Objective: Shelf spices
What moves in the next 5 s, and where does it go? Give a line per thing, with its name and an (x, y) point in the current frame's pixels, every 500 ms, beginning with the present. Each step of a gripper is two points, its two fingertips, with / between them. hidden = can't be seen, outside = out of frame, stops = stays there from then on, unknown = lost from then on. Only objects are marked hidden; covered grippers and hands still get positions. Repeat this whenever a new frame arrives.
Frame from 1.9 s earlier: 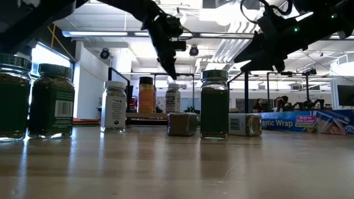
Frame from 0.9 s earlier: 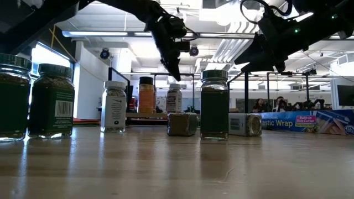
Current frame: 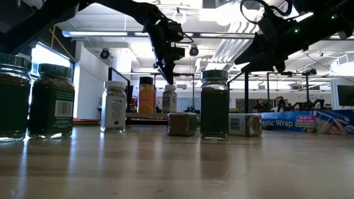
robot's left gripper: (170, 85)/(170, 85) (172, 78)/(172, 78) (172, 80)/(169, 81) (172, 88)/(170, 88) (170, 90)/(169, 90) (167, 90)/(170, 90) (164, 87)/(169, 87) (164, 88)/(170, 88) (167, 89)/(173, 89) stops

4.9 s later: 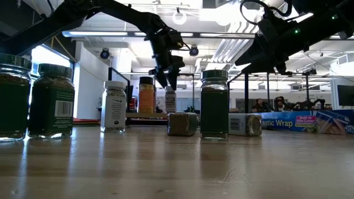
white-capped bagel seasoning jar: (241, 124) (241, 124) (241, 124) (241, 124) (241, 124) (245, 125) (264, 113) (296, 8) hidden (283, 1) (283, 1)
robot's left gripper: (167, 90)/(174, 90) (166, 90)/(174, 90) (167, 85)/(175, 85) (158, 65)/(164, 63) (150, 42)/(158, 39) (144, 47)/(153, 42) (156, 37)/(162, 29) outside outside outside outside
robot's right gripper: (235, 64)/(241, 71) (235, 64)/(241, 71) (235, 64)/(241, 71) (236, 65)/(238, 73) (224, 98)/(227, 100) (236, 128)/(241, 124) (264, 119)/(261, 117) outside/(274, 11) outside outside outside

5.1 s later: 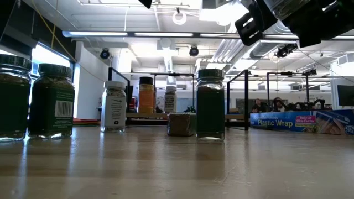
white-capped bagel seasoning jar: (283, 1) (279, 7) (259, 40) (254, 82) (252, 108) (254, 107) (253, 107) (251, 107) (245, 102) (227, 91) (210, 80)
green oregano jar: (211, 105) (211, 105) (211, 105) (211, 105) (211, 105) (211, 105) (208, 104) (201, 103) (198, 103) stops
robot's left gripper: outside outside (247, 25)/(253, 16) (248, 80)/(257, 77) (245, 89)/(255, 83) (234, 93)/(237, 91) (245, 92)/(247, 87) (225, 92)/(223, 88) (249, 78)/(257, 73) (253, 86)/(264, 83) (236, 73)/(242, 71)
robot's right gripper: outside outside (261, 31)/(245, 60) (259, 59)/(261, 74) (261, 67)/(263, 81) (272, 97)/(271, 106) (262, 109)/(265, 114) (266, 98)/(269, 103) (265, 93)/(269, 99) stops

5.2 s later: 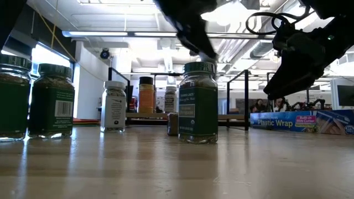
white-capped bagel seasoning jar: (202, 75) (175, 82) (173, 94) (170, 97) stops
robot's left gripper: (211, 59)/(214, 57) (183, 69)/(183, 68) (178, 82)/(178, 81) (174, 85)/(174, 86) (173, 83)/(173, 85) (166, 74)/(165, 76) (171, 80)/(171, 81) (161, 75)/(162, 77) (146, 39)/(148, 40) (139, 32)/(141, 32) (139, 32)/(140, 32)
robot's right gripper: (265, 93)/(268, 99) (265, 93)/(268, 99) (265, 92)/(268, 98) (264, 92)/(268, 98) (264, 92)/(268, 98) (263, 91)/(267, 97) (252, 80)/(258, 89) (212, 58)/(219, 66) (168, 85)/(172, 86) (165, 93)/(165, 93) (169, 95)/(169, 95)

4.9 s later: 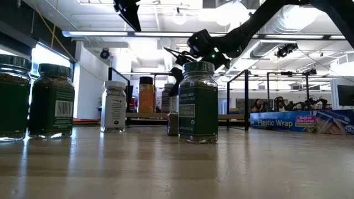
robot's left gripper: (139, 32)/(140, 32) (139, 32)/(140, 32) (139, 32)/(140, 32) (140, 33)/(142, 33) (155, 69)/(157, 69) (157, 85)/(158, 85) (163, 84)/(163, 85) (166, 84)/(166, 84) (165, 93)/(165, 93) stops
robot's right gripper: (169, 95)/(169, 95) (171, 96)/(172, 96) (173, 98)/(174, 98) (183, 83)/(183, 83) (184, 81)/(184, 81) (183, 84)/(184, 85) (181, 91)/(182, 91) (178, 88)/(178, 88) stops

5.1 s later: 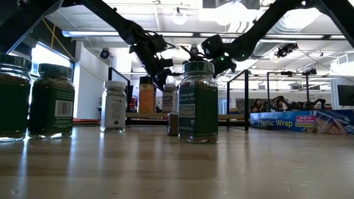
robot's left gripper: (168, 93)/(168, 93) (165, 83)/(165, 83) (163, 81)/(163, 81) (162, 87)/(162, 87) (165, 88)/(165, 88) (167, 87)/(167, 87) (166, 87)/(166, 87) (163, 86)/(163, 86) (156, 60)/(156, 60) (136, 33)/(136, 33) (100, 74)/(101, 73)
robot's right gripper: (177, 87)/(177, 88) (181, 86)/(182, 86) (179, 89)/(179, 89) (180, 90)/(180, 90) (180, 90)/(180, 90) (178, 87)/(179, 87) (179, 87)/(180, 87) (183, 88)/(183, 88) (202, 62)/(202, 62) (229, 30)/(229, 30) (197, 23)/(197, 24)

